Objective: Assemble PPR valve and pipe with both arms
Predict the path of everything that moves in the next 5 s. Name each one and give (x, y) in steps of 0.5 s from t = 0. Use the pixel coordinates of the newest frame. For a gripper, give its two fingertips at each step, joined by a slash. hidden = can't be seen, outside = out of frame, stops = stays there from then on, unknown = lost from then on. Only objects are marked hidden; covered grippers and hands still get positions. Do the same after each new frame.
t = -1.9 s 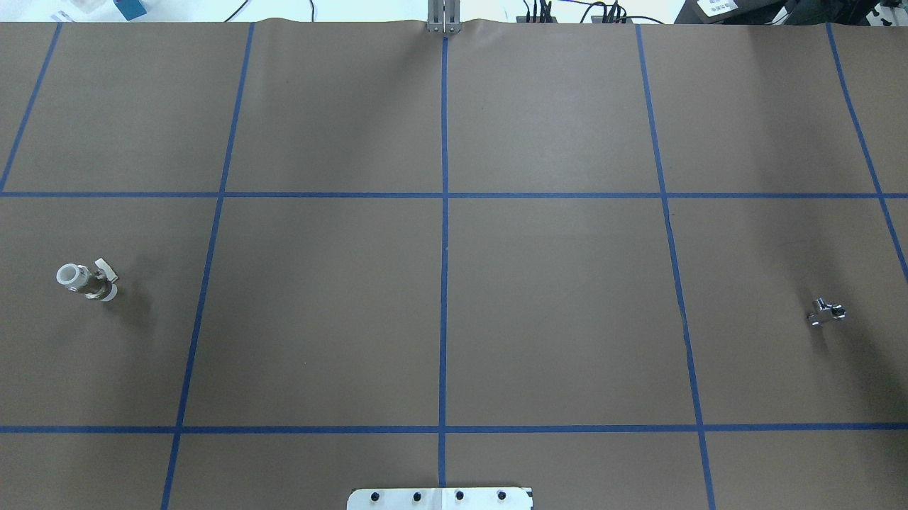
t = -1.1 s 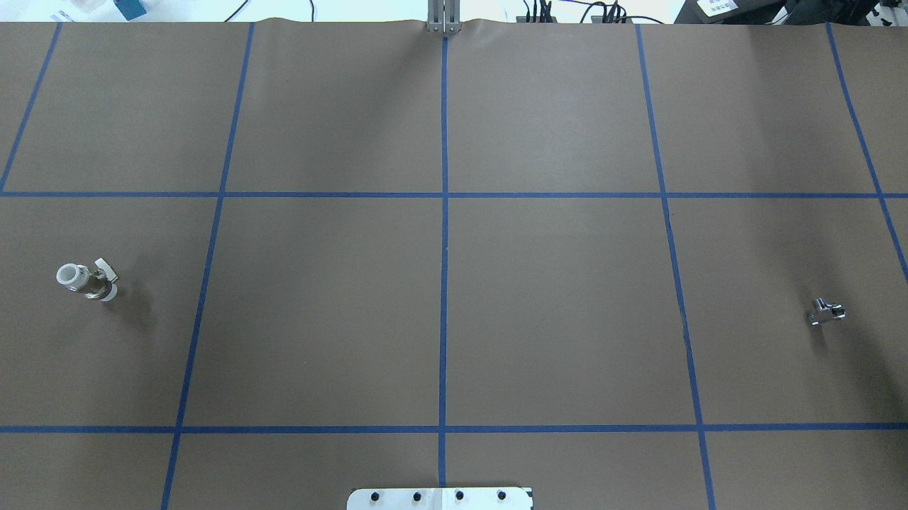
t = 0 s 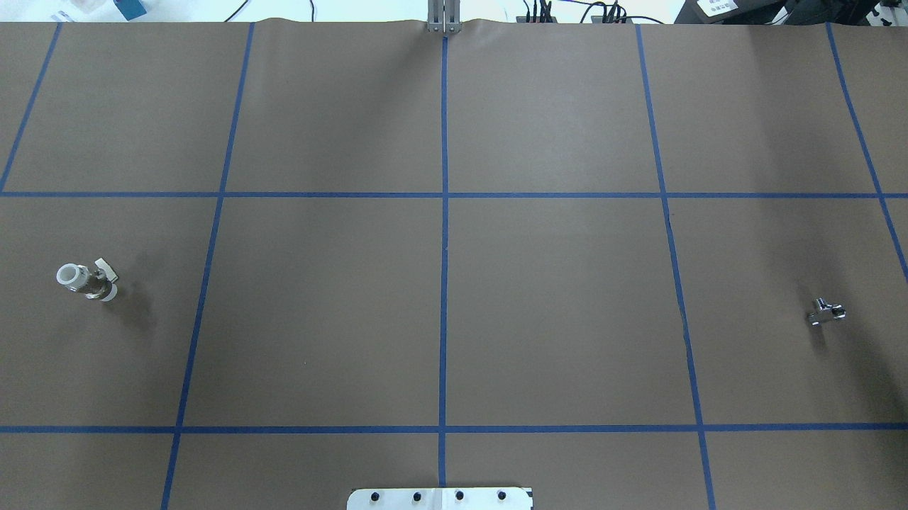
white PPR valve: (88, 281) (88, 281) (88, 281) (88, 281) (88, 281) (88, 281) (87, 282) (113, 268) (202, 248) (324, 229) (435, 212)
robot's left gripper: outside outside/(1, 225) outside/(51, 247) (31, 254)/(88, 260) (43, 262)/(96, 267) (49, 265)/(91, 269) (56, 268)/(87, 271) (74, 266)/(96, 268) (181, 235)/(204, 232) (325, 217)/(348, 212) (424, 202)/(445, 196)
robot's right gripper: outside (895, 216)/outside (878, 214)/outside (856, 226)/(906, 221) (849, 231)/(899, 225) (845, 234)/(895, 228) stops

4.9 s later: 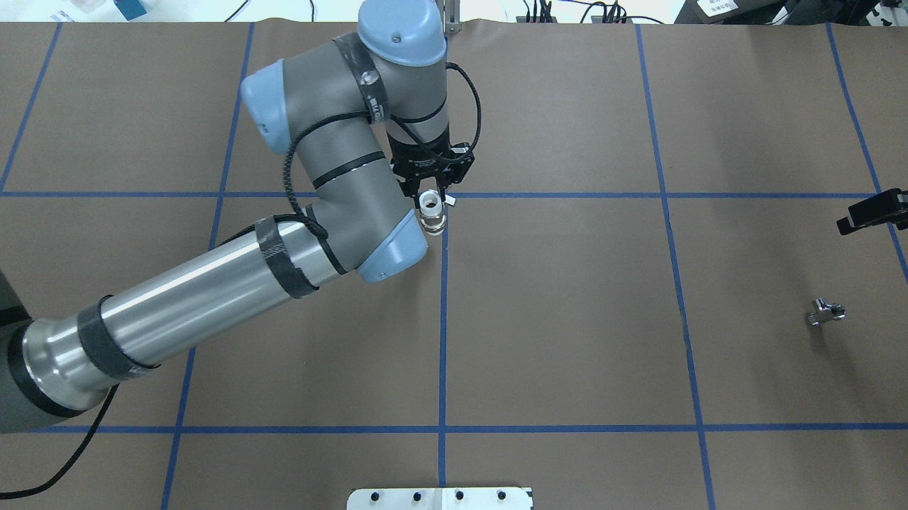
white PPR valve: (433, 213) (452, 211) (445, 213) stops
robot's left gripper: (417, 201)/(438, 196) (439, 202)/(459, 197) (431, 201)/(451, 197) (430, 203)/(450, 199) (429, 206)/(450, 202) (418, 203)/(471, 193) (403, 216)/(458, 203) (358, 231)/(413, 226) (233, 156)/(291, 158) (96, 159)/(156, 168) (70, 170)/(131, 178)
robot's right gripper: (842, 228)/(895, 223) (842, 228)/(895, 223) (842, 228)/(895, 223) (843, 229)/(896, 224) (843, 229)/(896, 225) (841, 229)/(894, 224) (838, 229)/(890, 225) (840, 232)/(894, 229) (842, 241)/(896, 238) (817, 272)/(870, 263) (806, 291)/(851, 279)

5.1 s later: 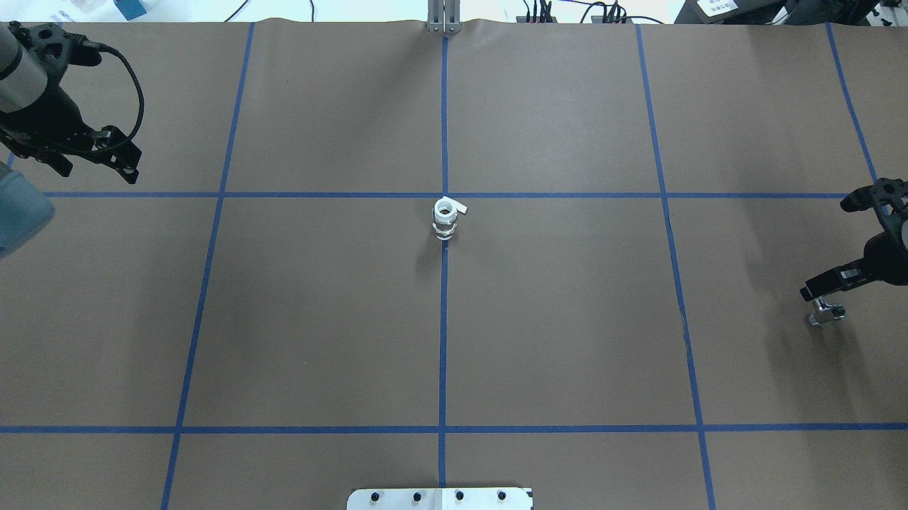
chrome pipe fitting: (826, 312) (826, 312) (826, 312) (826, 312) (823, 307) (800, 279) (727, 234) (617, 188) (517, 166) (458, 170) (447, 185)
robot's right gripper: (805, 294)/(849, 282) (807, 308)/(851, 296) (822, 321)/(860, 311) (824, 321)/(852, 314) (827, 317)/(840, 314) (815, 297)/(828, 294) (734, 222)/(748, 222) (615, 181)/(631, 181) (502, 168)/(519, 170) (444, 178)/(461, 180) (438, 194)/(454, 196)

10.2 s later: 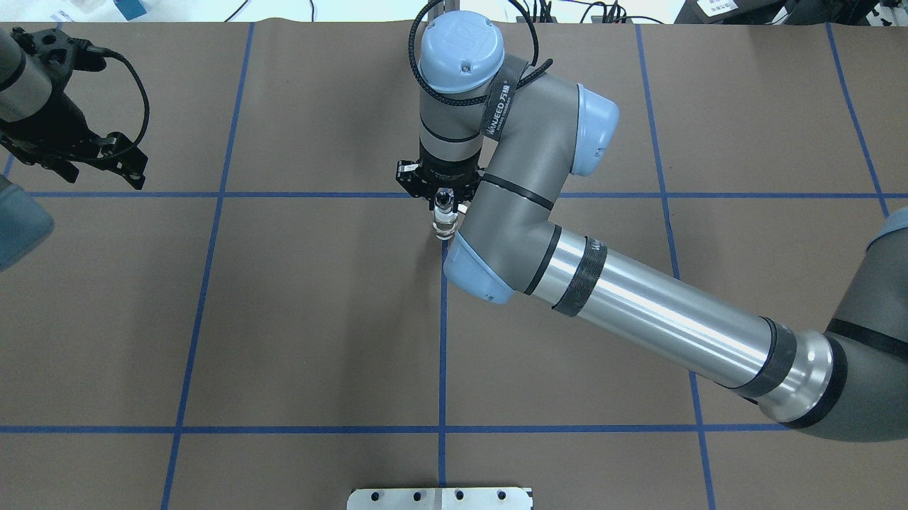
robot's left gripper: (76, 176)/(139, 183) (76, 176)/(139, 183) (77, 176)/(139, 183) (77, 176)/(139, 183) (75, 175)/(138, 183) (31, 189)/(94, 199) outside outside outside outside outside
robot's right gripper: (435, 206)/(453, 207) (432, 205)/(456, 207) (430, 205)/(456, 207) (415, 193)/(470, 198) (499, 181)/(557, 187) (646, 179)/(703, 173) (808, 177)/(866, 167) (887, 172)/outside stops

